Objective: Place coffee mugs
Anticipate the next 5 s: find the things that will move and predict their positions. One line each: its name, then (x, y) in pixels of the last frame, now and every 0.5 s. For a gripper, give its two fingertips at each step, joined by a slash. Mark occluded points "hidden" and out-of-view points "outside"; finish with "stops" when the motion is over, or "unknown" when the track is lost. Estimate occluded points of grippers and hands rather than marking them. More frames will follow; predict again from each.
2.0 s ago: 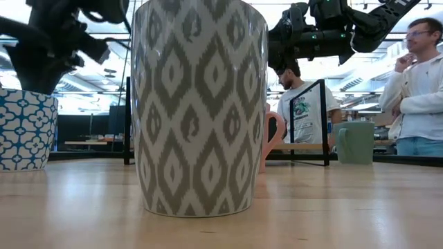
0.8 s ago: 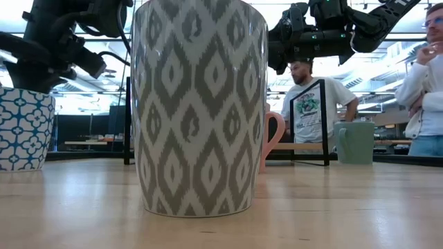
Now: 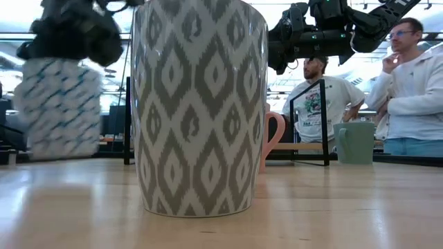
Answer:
robot's left gripper: (49, 92)/(51, 91) (136, 52)/(138, 50) (184, 46)/(185, 45) (193, 48)/(194, 47) (202, 45)/(203, 44) (205, 73)/(206, 73) (199, 89)/(200, 88) (194, 94)/(195, 94) (195, 105)/(197, 105) (190, 106)/(192, 106) (190, 107)/(195, 106)
robot's right gripper: (247, 42)/(246, 54) (246, 39)/(245, 51) (248, 42)/(249, 53) (259, 42)/(260, 52) (262, 45)/(264, 55) stops

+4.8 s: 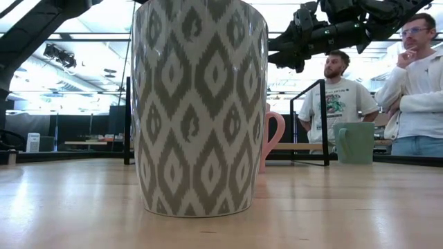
robot's left gripper: (190, 107)/(193, 106) (188, 107)/(196, 106) (186, 99)/(193, 97) (194, 97)/(199, 95) (201, 99)/(204, 98) (201, 100)/(204, 99) (203, 99)/(206, 98) (194, 112)/(196, 111) (190, 115)/(192, 115) (185, 114)/(187, 114) (192, 99)/(194, 99)
robot's right gripper: (262, 48)/(263, 58) (262, 48)/(263, 58) (261, 43)/(261, 54) (249, 43)/(248, 53) (235, 70)/(234, 79) (219, 76)/(219, 80) (222, 86)/(223, 88) (218, 102)/(219, 104) (222, 108)/(223, 109) (226, 110)/(227, 111) (226, 104)/(228, 105)

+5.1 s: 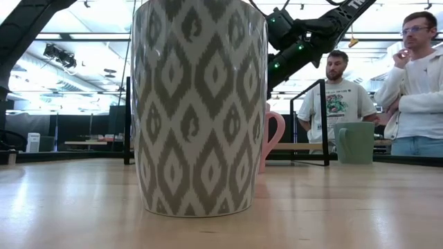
robot's left gripper: (196, 96)/(198, 96) (202, 106)/(204, 106) (200, 107)/(201, 106) (188, 106)/(188, 106) (186, 85)/(187, 84) (180, 43)/(181, 41) (176, 14)/(175, 10) (156, 57)/(154, 54) (151, 93)/(149, 90) stops
robot's right gripper: (226, 104)/(228, 105) (224, 102)/(225, 103) (225, 102)/(226, 103) (224, 102)/(226, 103) (226, 92)/(227, 94) (241, 47)/(242, 49) (244, 7)/(243, 12) outside/(243, 4) (237, 41)/(237, 55) (243, 91)/(244, 99) (247, 116)/(248, 121)

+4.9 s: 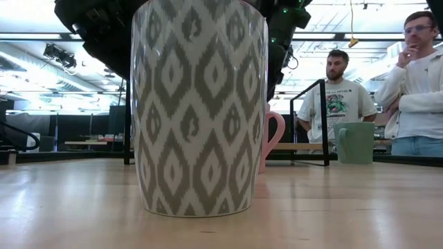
pink mug: (246, 136) (246, 136) (248, 136) (259, 136) (271, 136) stops
robot's left gripper: (151, 93)/(149, 90) (151, 93)/(149, 90) (151, 93)/(149, 90) (152, 92)/(150, 90) (152, 92)/(150, 90) (152, 92)/(150, 90) (154, 91)/(152, 88) (154, 91)/(152, 88) (158, 86)/(157, 83) (161, 84)/(160, 81) (162, 83)/(161, 80)
robot's right gripper: (247, 116)/(248, 122) (248, 117)/(249, 120) (249, 116)/(248, 118) (249, 116)/(248, 116) (248, 113)/(245, 114) (251, 110)/(241, 111) (256, 68)/(244, 70) (256, 43)/(250, 55) (250, 85)/(249, 92) (250, 110)/(251, 114) (257, 123)/(257, 124)

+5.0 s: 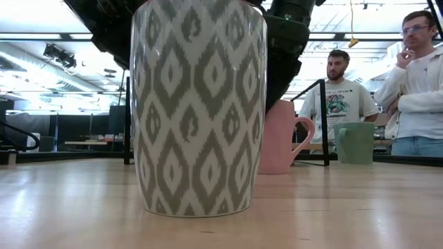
pink mug: (271, 136) (275, 129) (262, 84) hidden hidden hidden hidden hidden hidden hidden hidden
robot's right gripper: (257, 123)/(257, 124) (272, 111)/(271, 111) (264, 66)/(263, 67) (241, 52)/(241, 52) (219, 86)/(219, 86) (212, 100)/(212, 100) (208, 100)/(208, 100) (208, 104)/(208, 104) (204, 111)/(204, 111) stops

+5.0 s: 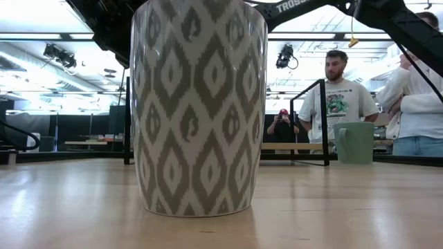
robot's right gripper: (204, 111)/(203, 111) (205, 112)/(203, 111) (206, 113)/(204, 112) (203, 112)/(201, 110) (207, 111)/(205, 110) (215, 108)/(212, 108) (214, 99)/(212, 98) (225, 75)/(223, 77) (219, 46)/(214, 52) (210, 66)/(206, 71) (209, 80)/(207, 84)

